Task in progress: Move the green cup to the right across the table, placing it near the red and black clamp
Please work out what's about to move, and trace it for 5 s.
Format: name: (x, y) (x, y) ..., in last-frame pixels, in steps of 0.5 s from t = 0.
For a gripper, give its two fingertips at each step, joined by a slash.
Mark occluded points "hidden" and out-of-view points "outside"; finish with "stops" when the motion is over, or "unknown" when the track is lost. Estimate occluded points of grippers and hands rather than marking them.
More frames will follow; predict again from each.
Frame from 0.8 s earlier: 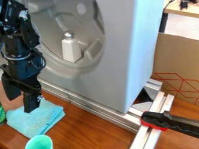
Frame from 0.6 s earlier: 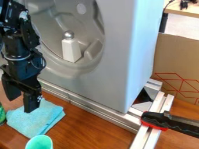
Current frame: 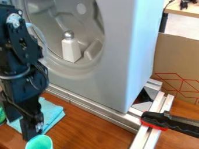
green plastic cup: (40, 147) (40, 147) (40, 147) (40, 147) (40, 147) (74, 136) (103, 130) (117, 130) (110, 131) stops
black robot gripper: (13, 120)/(28, 139) (29, 138)/(46, 145) (37, 148)/(56, 148) (43, 148)/(52, 148) (46, 148)/(50, 148) (76, 137)/(80, 142) (103, 130)/(107, 138) (118, 131)/(122, 140) (109, 130)/(117, 142) (83, 108)/(97, 122) (67, 95)/(85, 110)

